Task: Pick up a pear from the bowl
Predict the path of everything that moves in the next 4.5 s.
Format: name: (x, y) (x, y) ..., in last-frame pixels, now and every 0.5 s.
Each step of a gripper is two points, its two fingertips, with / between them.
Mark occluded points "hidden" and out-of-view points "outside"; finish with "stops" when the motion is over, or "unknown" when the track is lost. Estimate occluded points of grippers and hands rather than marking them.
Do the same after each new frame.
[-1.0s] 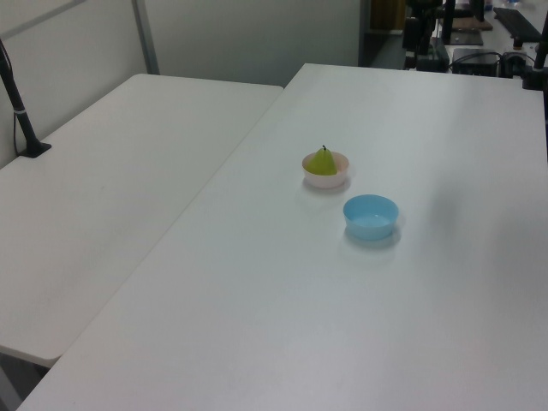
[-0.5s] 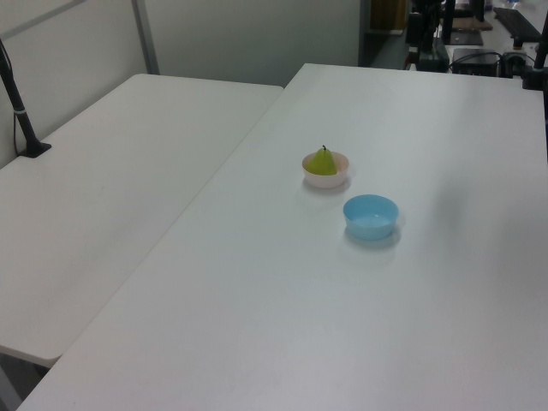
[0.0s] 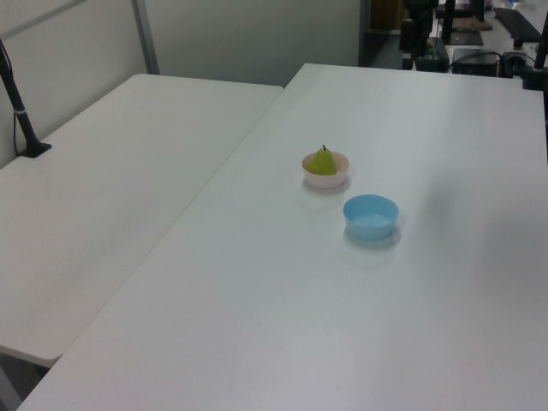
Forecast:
green pear: (322, 164) (322, 164) (322, 164) (323, 164) (324, 155) (340, 130) (388, 141) (409, 155) (411, 163) (412, 164)
gripper: (419, 57)/(407, 70) (358, 108)/(344, 123) (328, 149)/(313, 166) (324, 159)/(316, 172) (323, 157)/(316, 169) (345, 113)/(338, 123) (402, 126)/(399, 136) (407, 151)/(405, 163) (407, 147)/(404, 166) (415, 82)/(407, 99)

